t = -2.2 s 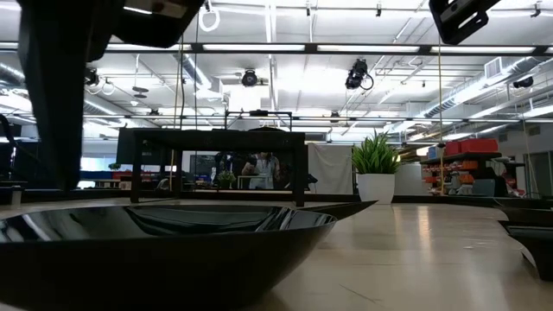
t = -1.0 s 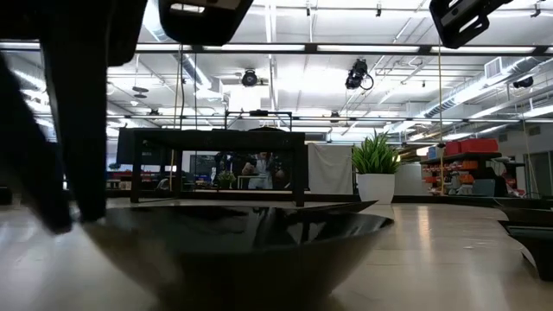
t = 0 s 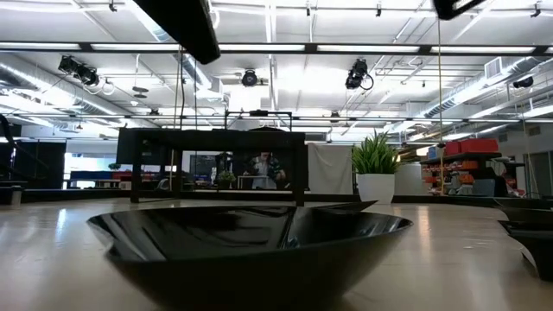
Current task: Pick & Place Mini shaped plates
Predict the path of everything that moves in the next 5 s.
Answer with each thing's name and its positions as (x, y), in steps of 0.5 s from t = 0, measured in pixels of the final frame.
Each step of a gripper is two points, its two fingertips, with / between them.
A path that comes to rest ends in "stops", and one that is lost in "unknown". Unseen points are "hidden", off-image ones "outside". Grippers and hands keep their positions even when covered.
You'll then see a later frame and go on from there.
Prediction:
black oval mini dish: (250, 255) (250, 255) (250, 255) (250, 255) (244, 251) (263, 2) (279, 79) (271, 124) (269, 127) stops
robot's left gripper: (210, 61)/(210, 61) (120, 62)/(120, 62) (120, 73)/(120, 73) (113, 68)/(114, 68) (143, 59)/(143, 59) (96, 33)/(96, 33) (160, 109)/(160, 109) (204, 143)/(205, 142) (215, 140)/(215, 140) (218, 136)/(219, 136) (219, 136)/(219, 136)
robot's right gripper: outside outside (503, 130)/(365, 106) (495, 255)/(380, 207) (387, 248)/(377, 241) outside (287, 76)/(287, 76) (281, 126)/(281, 125) (283, 127)/(278, 122) (286, 124)/(280, 114) (287, 109)/(286, 107)

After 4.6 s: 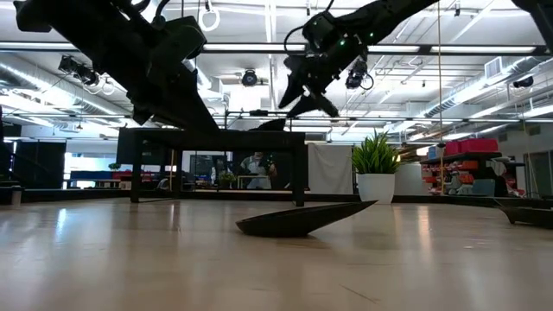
black teardrop mini dish: hidden hidden hidden hidden hidden hidden (24, 204) (59, 204) (94, 204) (129, 204) (129, 204)
robot's left gripper: (218, 136)/(219, 136) (218, 137)/(219, 136) (81, 85)/(81, 85) outside outside outside (30, 186)/(36, 191) (31, 190)/(40, 200) (49, 206)/(59, 212) (106, 176)/(104, 156) (42, 189)/(64, 180)
robot's right gripper: (286, 119)/(280, 109) (290, 111)/(289, 110) (259, 55)/(259, 55) (243, 71)/(242, 71) (242, 70)/(242, 70) (241, 66)/(240, 67) (238, 60)/(237, 60) stops

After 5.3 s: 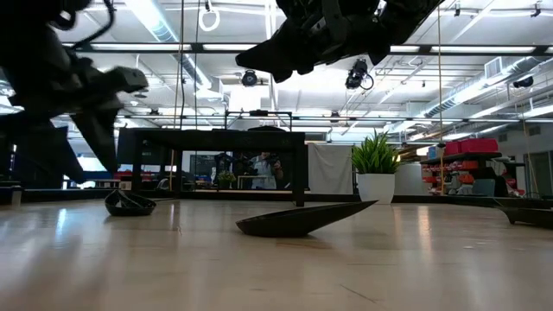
black teardrop mini dish: (130, 204) (130, 205) (121, 205) (146, 132) (192, 84) (190, 125) hidden hidden hidden hidden hidden
robot's left gripper: (82, 182)/(112, 172) (104, 204)/(119, 200) (119, 199)/(120, 199) (153, 121)/(153, 121) (193, 82)/(193, 82) (192, 126)/(192, 126) (196, 126)/(196, 126) (194, 131)/(194, 130) (190, 128)/(195, 126) (210, 116)/(213, 114) (244, 99)/(244, 99)
robot's right gripper: (239, 60)/(238, 60) (239, 61)/(239, 62) (241, 66)/(241, 66) (266, 107)/(265, 107) (263, 109)/(263, 110) (254, 102)/(254, 103) (250, 93)/(250, 94) (250, 94)/(250, 94) (250, 93)/(250, 94) (250, 94)/(250, 95) (285, 113)/(285, 113)

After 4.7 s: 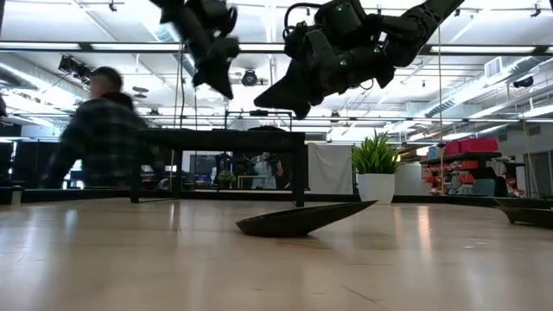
black oval mini dish: (531, 207) (531, 207) (531, 207) (531, 207) (531, 207) (531, 207) (524, 207) (460, 162) (353, 94) (277, 76) (266, 114)
robot's left gripper: (231, 101)/(232, 100) (257, 94)/(257, 92) (278, 51)/(278, 50) (348, 65)/(350, 62) (377, 78)/(380, 75) (382, 80)/(385, 77) (384, 75)/(387, 71) (275, 144)/(276, 144) (205, 147)/(205, 147) (216, 130)/(217, 129) (224, 130)/(224, 129)
robot's right gripper: (253, 100)/(253, 101) (302, 109)/(302, 110) (324, 121)/(324, 122) (436, 122)/(434, 123) outside outside outside/(551, 217) (512, 175)/(512, 174) (324, 63)/(324, 63) (278, 88)/(278, 88) (282, 124)/(281, 123)

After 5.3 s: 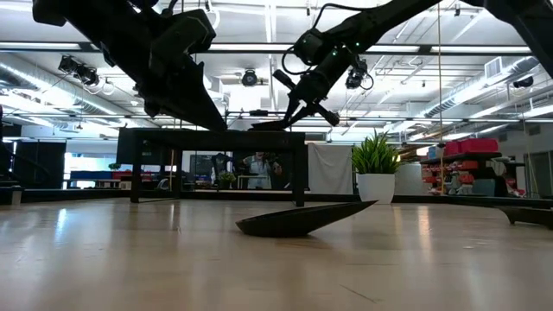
robot's left gripper: (225, 130)/(225, 129) (230, 124)/(230, 124) (230, 124)/(231, 123) (238, 114)/(239, 113) (245, 106)/(246, 105) (245, 105)/(246, 103) (245, 105)/(246, 104) (245, 105)/(246, 104) (245, 104)/(246, 103) (249, 99)/(250, 98) (262, 77)/(263, 75)
robot's right gripper: (283, 129)/(282, 127) (287, 130)/(278, 121) (289, 124)/(284, 118) (285, 124)/(285, 123) (284, 136)/(284, 136) (287, 102)/(287, 102) (297, 122)/(297, 122) (290, 129)/(290, 129) (283, 122)/(284, 122) (313, 61)/(313, 61) outside

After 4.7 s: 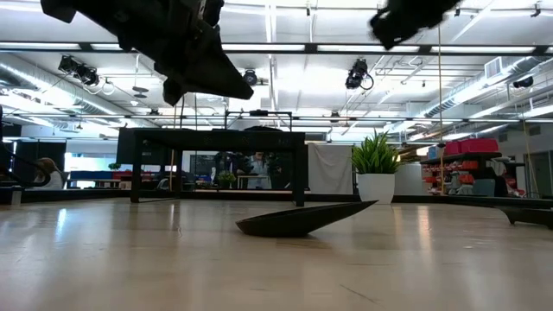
black square mini bowl: hidden hidden hidden (491, 154) (379, 99) (338, 88) (333, 88) (301, 94) (262, 103) (222, 111) (224, 117)
robot's left gripper: (251, 96)/(252, 95) (265, 64)/(266, 63) (260, 39)/(260, 37) (260, 40)/(260, 37) (291, 2)/outside (330, 63)/(333, 53) (324, 85)/(325, 83) (310, 79)/(310, 79) (239, 68)/(239, 68) (227, 106)/(227, 106) (230, 114)/(230, 114)
robot's right gripper: (364, 40)/(364, 40) outside outside outside (391, 52)/(390, 52) (349, 72)/(349, 72) (348, 65)/(347, 65) (352, 48)/(347, 46) (348, 71)/(346, 70) (337, 59)/(336, 59) (336, 60)/(336, 59)

